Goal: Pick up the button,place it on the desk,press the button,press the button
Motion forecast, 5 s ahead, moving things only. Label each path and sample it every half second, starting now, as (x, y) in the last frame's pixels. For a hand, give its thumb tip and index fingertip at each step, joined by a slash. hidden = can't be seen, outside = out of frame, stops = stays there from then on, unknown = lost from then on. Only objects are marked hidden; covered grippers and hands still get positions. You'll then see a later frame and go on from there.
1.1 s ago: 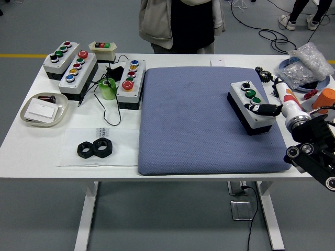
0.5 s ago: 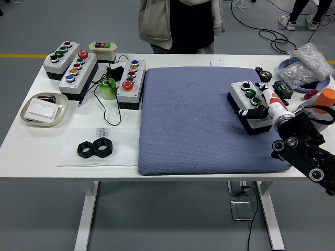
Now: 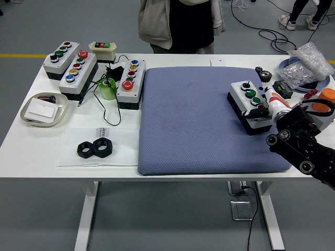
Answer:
grey four-button control box: (251, 107) (251, 107) (238, 99) (203, 120) (200, 131) (205, 128) stops
white five-fingered robot hand: (242, 115)/(259, 88) (247, 117)/(262, 94) (237, 110)/(248, 85) (208, 131)/(206, 104) (208, 141)/(197, 109) (217, 129)/(202, 88) (229, 120)/(214, 88) (236, 125)/(225, 113) (233, 128)/(222, 117) (231, 128)/(221, 114) (226, 121)/(214, 109)

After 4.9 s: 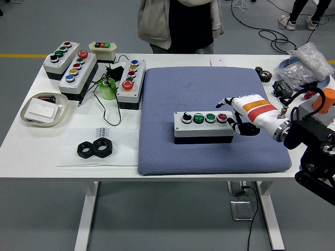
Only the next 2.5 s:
white five-fingered robot hand: (228, 119)/(216, 107) (220, 127)/(208, 115) (221, 129)/(211, 114) (231, 99)/(225, 77) (270, 62)/(284, 29) (301, 49)/(321, 30)

